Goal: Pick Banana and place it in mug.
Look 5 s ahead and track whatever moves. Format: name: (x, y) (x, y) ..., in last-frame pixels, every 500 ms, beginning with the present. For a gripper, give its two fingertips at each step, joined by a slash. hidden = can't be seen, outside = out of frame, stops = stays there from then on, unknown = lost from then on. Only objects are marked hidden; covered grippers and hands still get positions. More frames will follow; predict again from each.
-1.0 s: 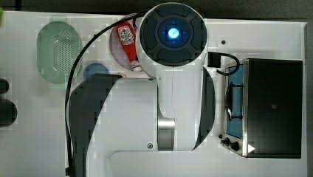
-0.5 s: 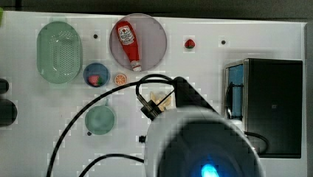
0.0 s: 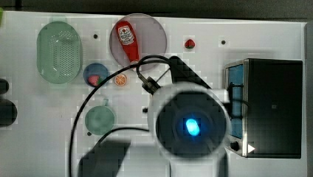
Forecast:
peeled yellow banana: hidden (161, 100) (161, 100) hidden hidden hidden (163, 98) (168, 94) (157, 87) (111, 108) hidden
gripper: (181, 114)/(156, 90) (177, 116)/(158, 102) (177, 110)/(158, 99) (170, 113)/(152, 105) (167, 109)/(150, 102) (164, 104)/(155, 101) (165, 104)/(156, 101) (174, 108)/(163, 102) (163, 94)/(150, 87) (109, 113)/(97, 106) (85, 113)/(76, 108)

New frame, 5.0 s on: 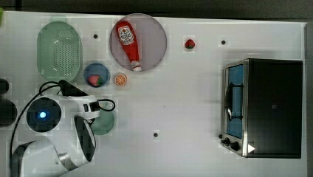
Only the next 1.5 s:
gripper: (86, 113)/(76, 107) (103, 117)/(91, 106) (105, 120)/(89, 105) (120, 103)/(97, 81)

